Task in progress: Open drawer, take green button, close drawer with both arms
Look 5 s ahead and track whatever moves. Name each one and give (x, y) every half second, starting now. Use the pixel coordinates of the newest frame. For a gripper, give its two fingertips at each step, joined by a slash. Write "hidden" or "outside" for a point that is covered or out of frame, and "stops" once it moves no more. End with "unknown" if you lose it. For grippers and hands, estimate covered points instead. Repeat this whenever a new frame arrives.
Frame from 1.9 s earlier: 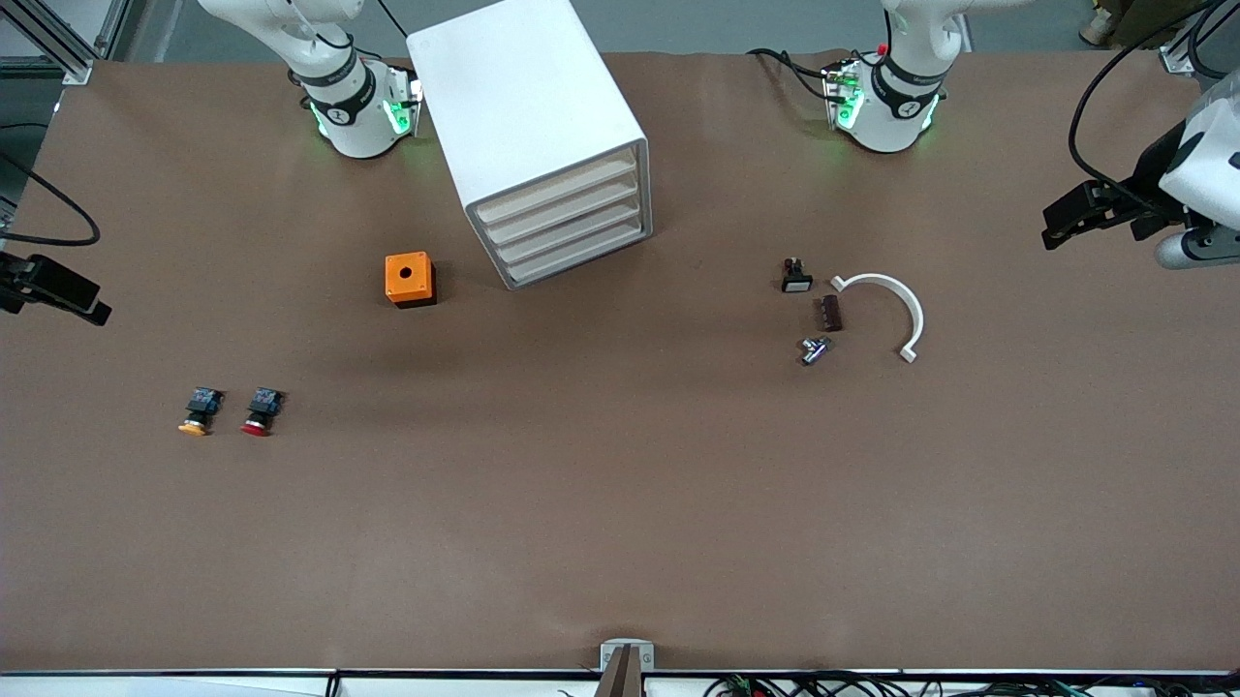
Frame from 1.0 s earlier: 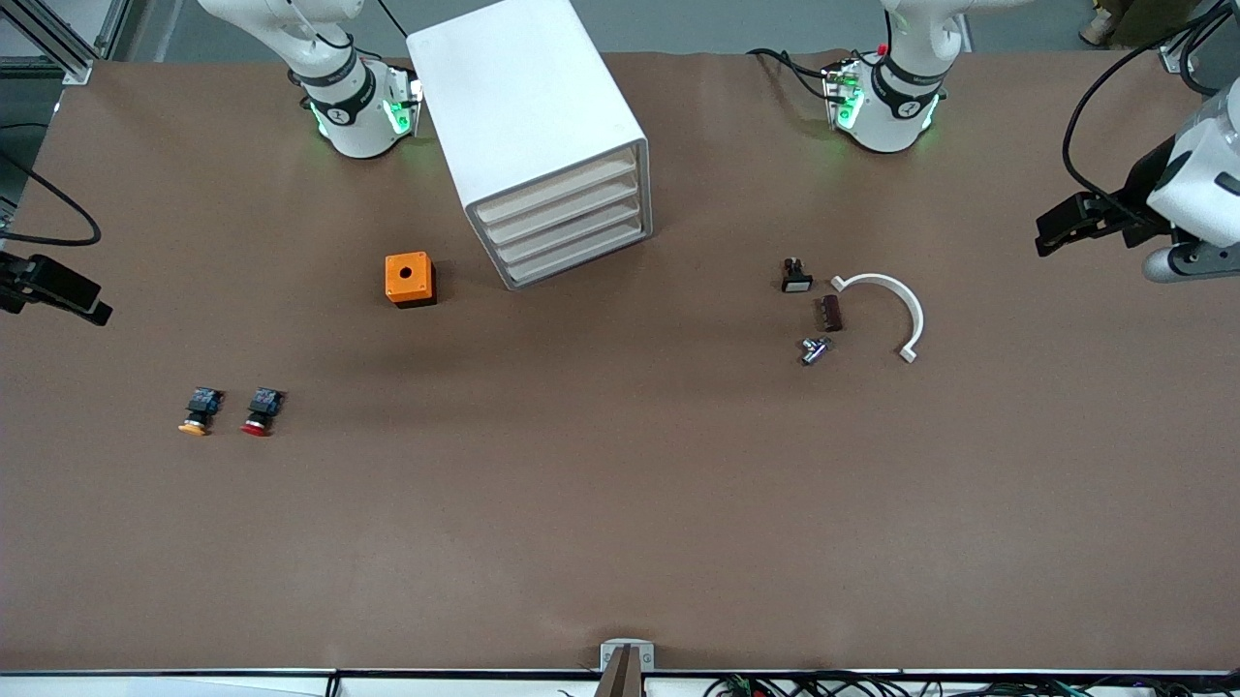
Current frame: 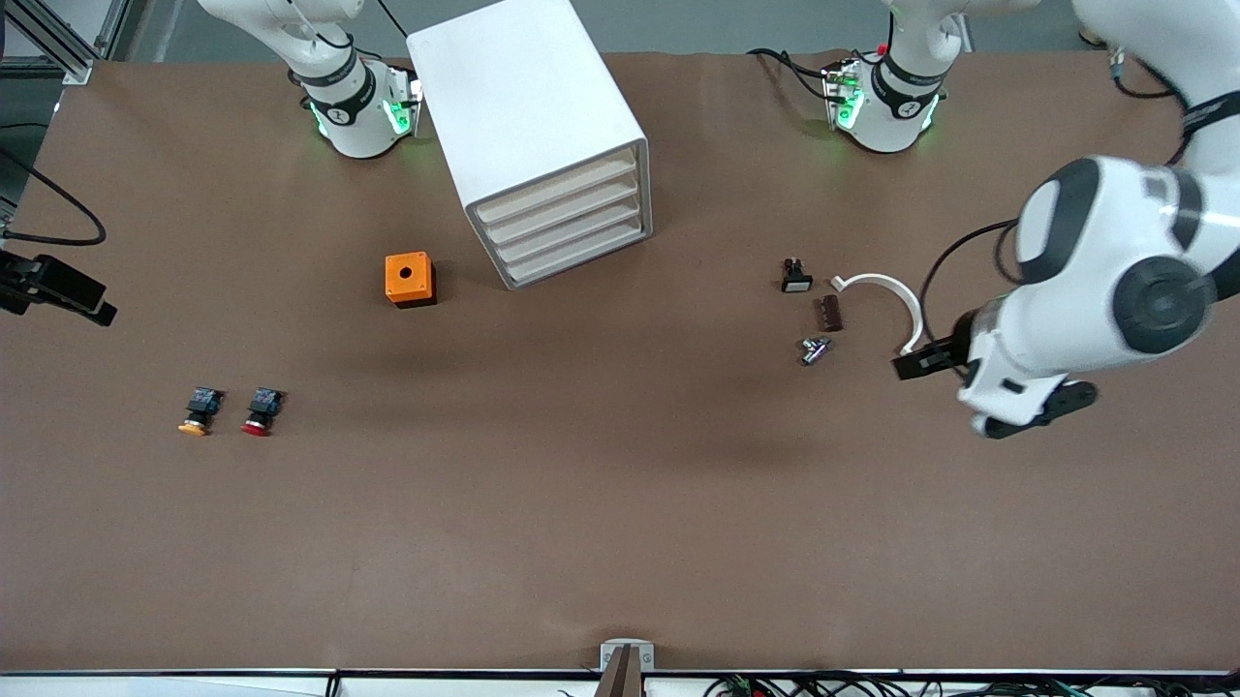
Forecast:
white drawer: (554, 205) (554, 205) (554, 205) (554, 205) (554, 205) (554, 205) (554, 205) (554, 205) (560, 216) (574, 240) (582, 256)
robot's left gripper: (902, 365)/(963, 341) (761, 357)/(801, 314) (697, 332)/(715, 281) (652, 309)/(658, 264) (624, 282)/(622, 243) (609, 254)/(606, 221) (592, 229)/(590, 208) (593, 224)/(592, 218) (601, 243)/(600, 237) (620, 282)/(619, 276) (626, 299)/(626, 293)
robot's right gripper: (30, 307)/(109, 318) (31, 308)/(109, 319) (31, 308)/(109, 319) (31, 308)/(109, 319) (31, 308)/(109, 319) (31, 308)/(109, 319) (31, 308)/(109, 319) (30, 308)/(109, 319) (31, 308)/(109, 319) (38, 309)/(117, 318) (66, 305)/(144, 317)

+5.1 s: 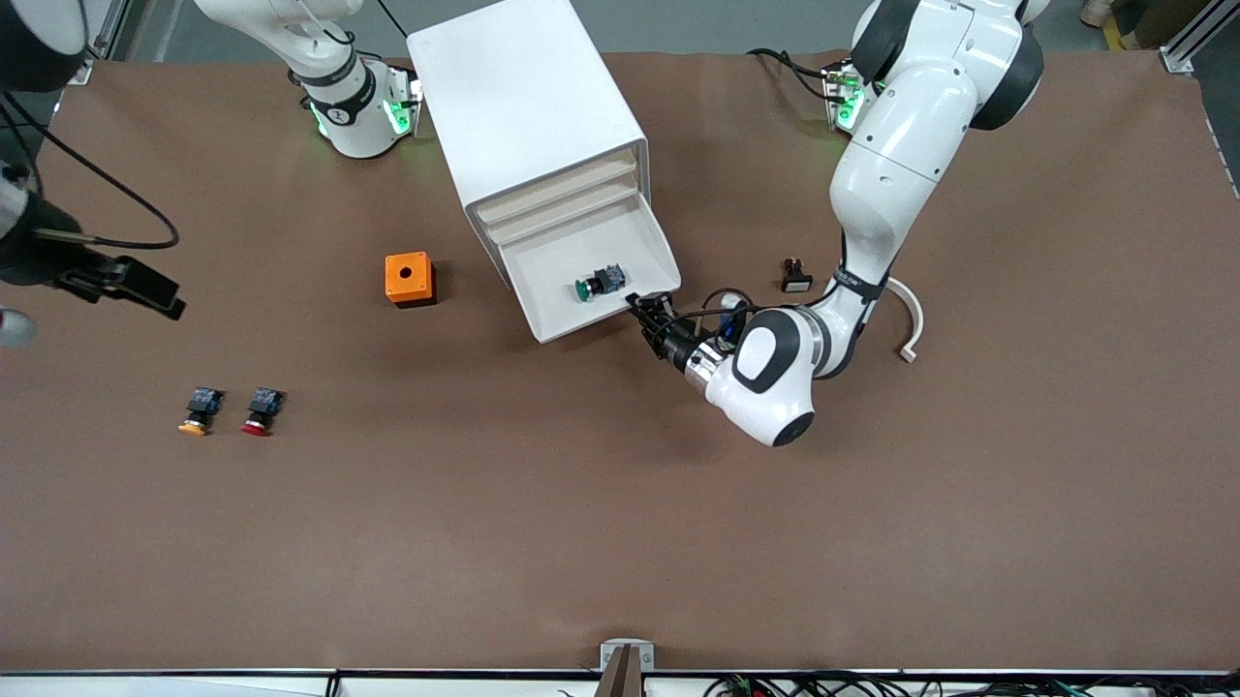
robot's left gripper: (628, 302)/(628, 296) (638, 325)/(637, 305) (649, 356)/(648, 312) (683, 389)/(683, 341) (712, 406)/(714, 356) (742, 419)/(744, 366) (765, 421)/(773, 365) (770, 424)/(782, 368) (769, 423)/(784, 369) (765, 422)/(783, 368) (758, 419)/(778, 366)
robot's right gripper: (102, 296)/(177, 312) (195, 263)/(257, 300) (277, 259)/(339, 294) (423, 227)/(477, 267) (532, 228)/(571, 274) (568, 231)/(598, 278) (573, 253)/(598, 302) (580, 267)/(600, 316) (583, 270)/(602, 317) (592, 261)/(613, 307) (596, 270)/(611, 302)

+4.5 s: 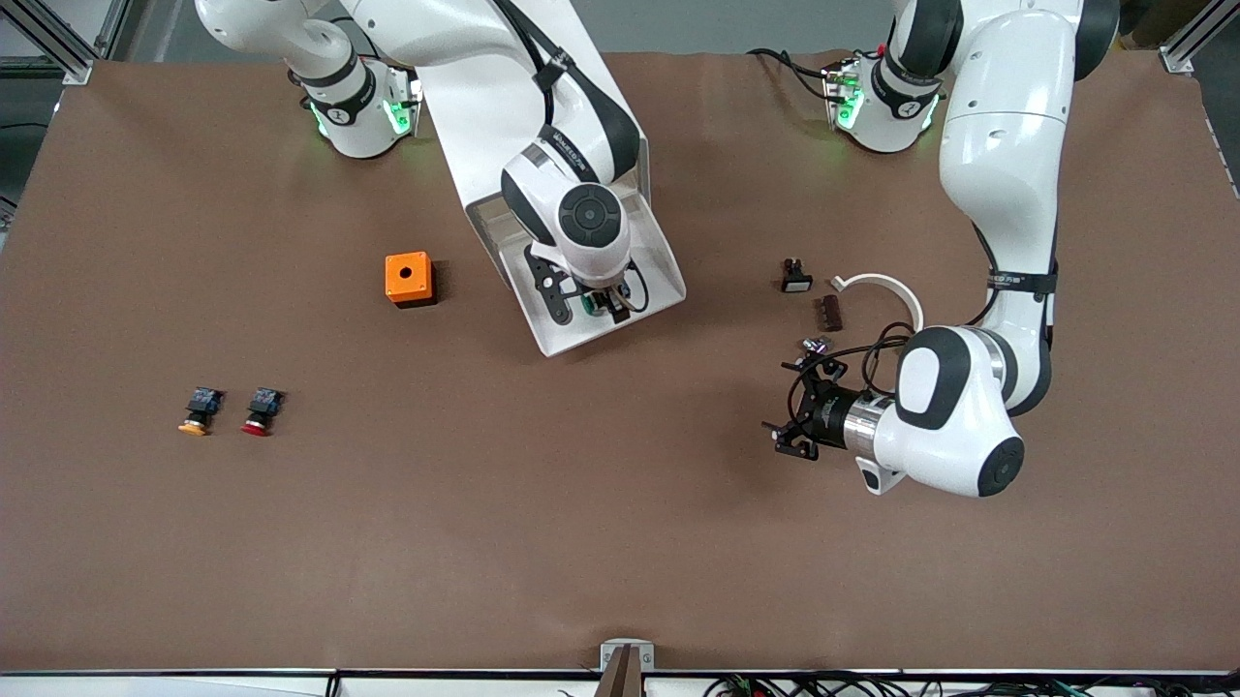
white drawer: (587, 271) (587, 271) (587, 271) (587, 271) (587, 271) (587, 271) (577, 254) (564, 227) (556, 210) stops
green push button: (604, 294) hidden hidden hidden (310, 362) (300, 386) (297, 405) (304, 412) (316, 420) stops
robot's left gripper: (765, 422)/(783, 368) (758, 419)/(778, 366) (731, 416)/(755, 366) (703, 404)/(739, 364) (642, 388)/(686, 360) (613, 357)/(658, 335) (588, 323)/(634, 305) (574, 301)/(619, 281) (556, 275)/(600, 255) (550, 262)/(594, 243) (551, 265)/(594, 244)
robot's right gripper: (592, 261)/(613, 307) (596, 270)/(611, 302) (600, 271)/(611, 291) (495, 267)/(514, 286) (337, 322)/(363, 332) (286, 385)/(311, 390) (289, 400)/(312, 407) (293, 402)/(315, 408) (302, 416)/(324, 422) (308, 416)/(331, 423) (266, 407)/(315, 423)

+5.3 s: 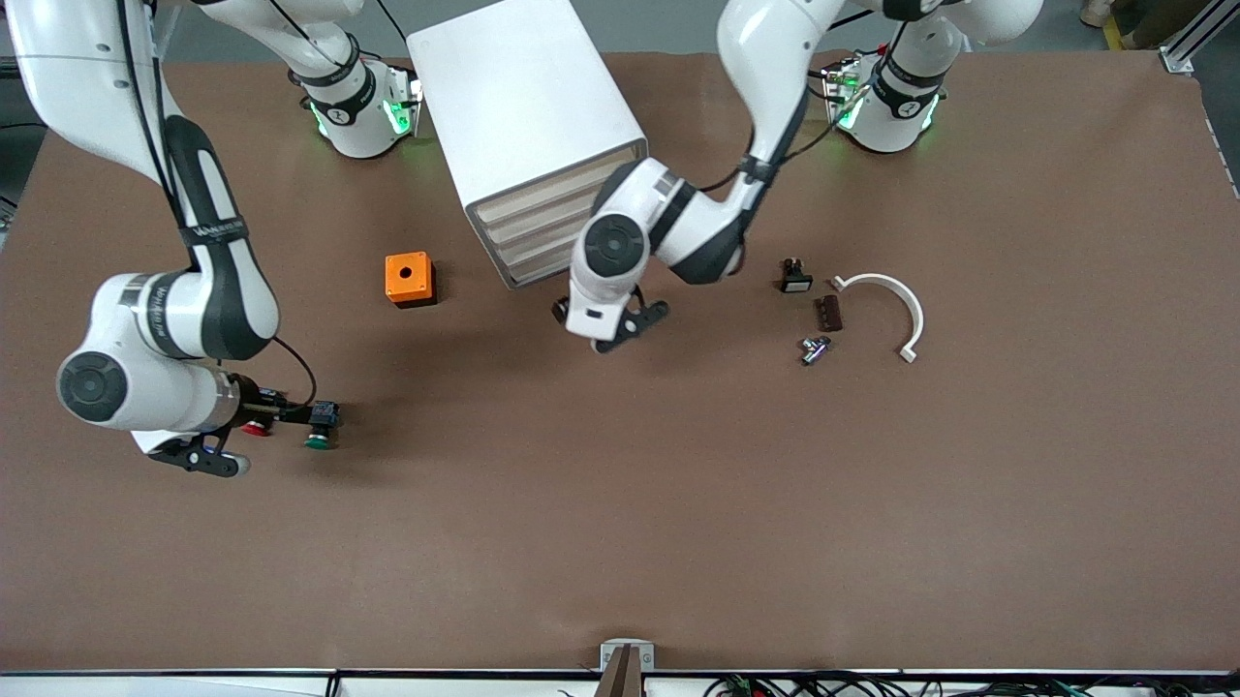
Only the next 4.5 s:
robot's left gripper: (570, 309)/(614, 283) (687, 384)/(735, 347) (813, 390)/(872, 361) (937, 366)/(1008, 350) (1002, 335)/(1075, 322) (1019, 309)/(1098, 296) (1037, 291)/(1116, 282) (1030, 261)/(1111, 254) (1026, 254)/(1107, 248) (1025, 229)/(1107, 222)
robot's right gripper: (250, 399)/(303, 411) (198, 359)/(257, 367) (147, 316)/(214, 319) (106, 288)/(178, 289) (70, 287)/(145, 289) (45, 292)/(124, 295) (48, 294)/(126, 297) stops

